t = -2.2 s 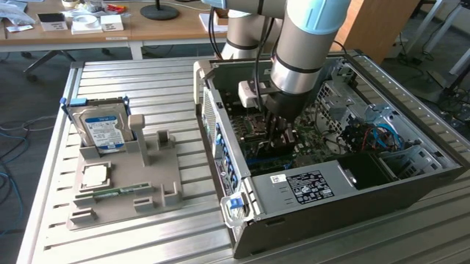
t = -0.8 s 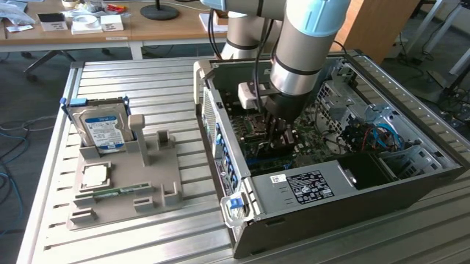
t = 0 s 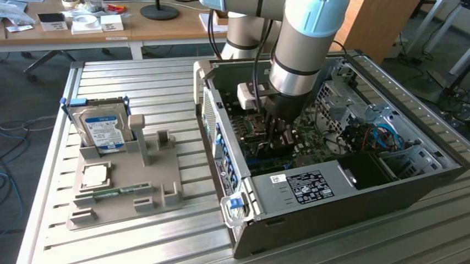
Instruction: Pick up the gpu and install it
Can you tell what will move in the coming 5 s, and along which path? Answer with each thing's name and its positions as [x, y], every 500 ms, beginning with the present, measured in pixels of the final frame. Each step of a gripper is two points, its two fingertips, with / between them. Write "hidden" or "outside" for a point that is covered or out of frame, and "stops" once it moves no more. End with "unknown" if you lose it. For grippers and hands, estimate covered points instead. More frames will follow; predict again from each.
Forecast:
gripper: [267, 144]/[269, 150] [267, 144]/[269, 150] [267, 144]/[269, 150] [266, 141]/[270, 152] [265, 138]/[272, 154] [264, 135]/[273, 156] [265, 133]/[274, 153] [267, 128]/[276, 149] [268, 124]/[277, 145] [268, 122]/[278, 143] [269, 119]/[278, 140]

